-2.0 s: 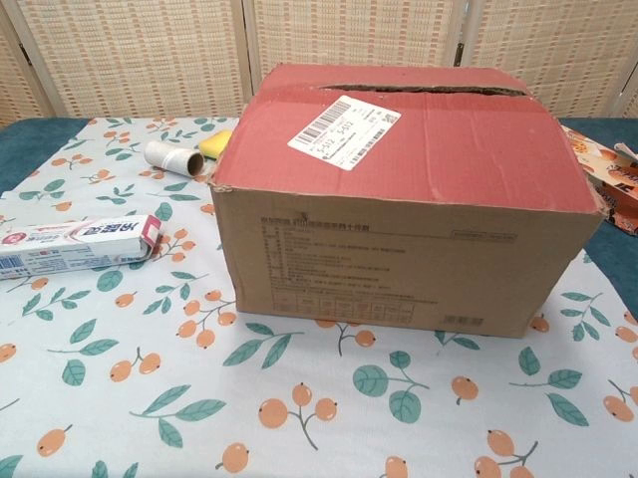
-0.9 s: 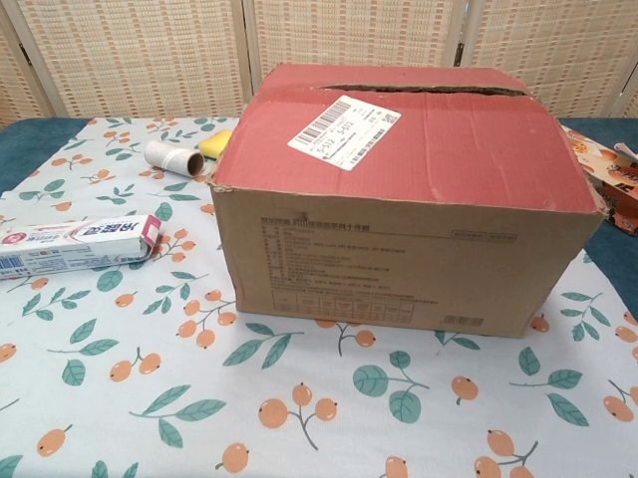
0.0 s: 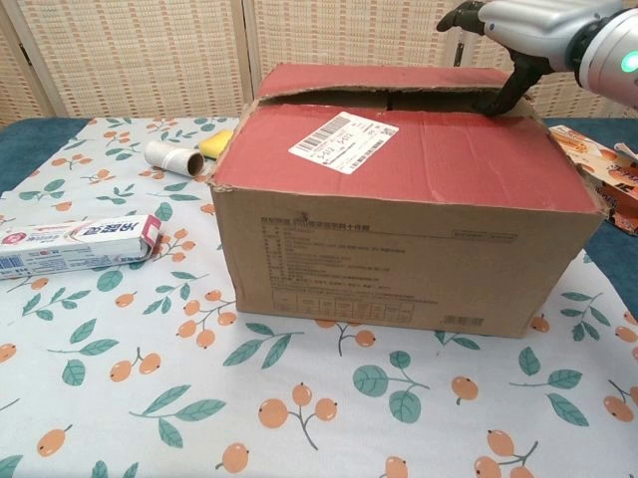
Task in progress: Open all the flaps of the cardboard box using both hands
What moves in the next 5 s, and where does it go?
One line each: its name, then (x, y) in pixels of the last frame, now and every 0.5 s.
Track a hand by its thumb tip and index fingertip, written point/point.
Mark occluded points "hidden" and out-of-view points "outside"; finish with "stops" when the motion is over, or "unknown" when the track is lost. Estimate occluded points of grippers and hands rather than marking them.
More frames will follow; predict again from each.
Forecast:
cardboard box with red flaps: (402, 197) (402, 197) (402, 197) (402, 197) (402, 197) (402, 197) (402, 197) (402, 197) (402, 194) (404, 184) (403, 191)
right robot hand: (477, 107)/(440, 28) (456, 44)/(444, 0) outside outside (453, 13)/(457, 0) (481, 39)/(475, 18) (511, 75)/(481, 41) (522, 91)/(478, 52) (543, 77)/(488, 37) (569, 51)/(501, 8) outside

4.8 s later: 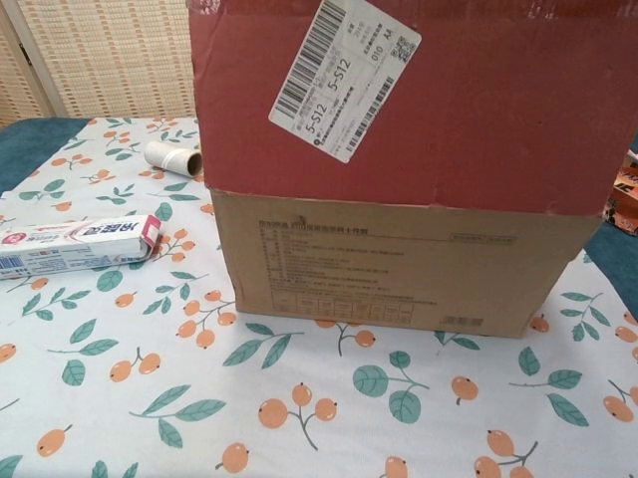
cardboard box with red flaps: (405, 177) (401, 212) (399, 239) (399, 239) (399, 239) (399, 239) (399, 239) (400, 238) (407, 237) (413, 244) (411, 249)
right robot hand: outside outside (577, 85)/(556, 38) (444, 98)/(476, 84) (373, 108)/(418, 112) (330, 123)/(380, 137) (344, 134)/(385, 146) (373, 122)/(405, 126) (453, 61)/(478, 66) outside outside

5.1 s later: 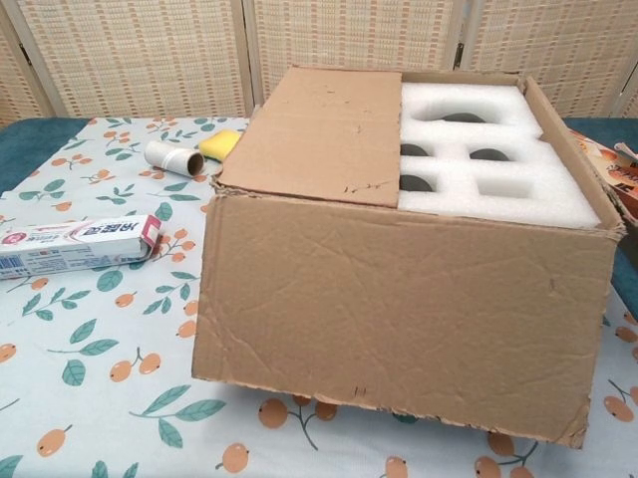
cardboard box with red flaps: (411, 249) (411, 249) (411, 249) (411, 249) (411, 249) (411, 249) (411, 249) (411, 249) (411, 249) (407, 248) (388, 241)
left robot hand: outside outside outside (200, 97)/(252, 148) (337, 78)/(362, 138) (387, 93)/(398, 151) (410, 103)/(415, 160) (398, 89)/(405, 143) (389, 89)/(395, 142) (383, 97)/(389, 147) (377, 80)/(380, 127)

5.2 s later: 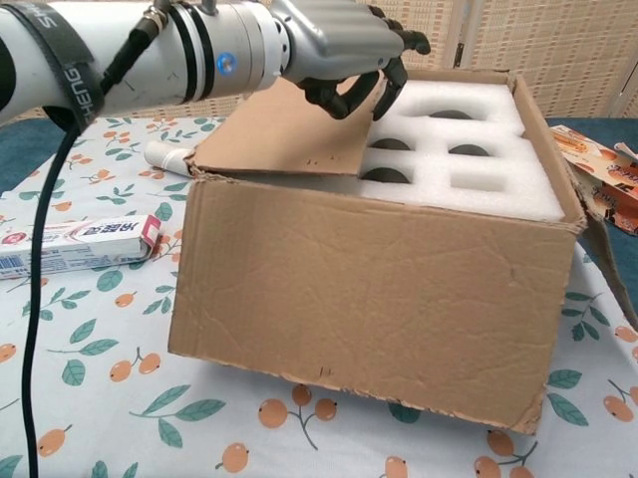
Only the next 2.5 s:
left robot hand: (374, 74)/(376, 118) (349, 30)/(354, 62) (327, 2)/(338, 22) outside outside outside

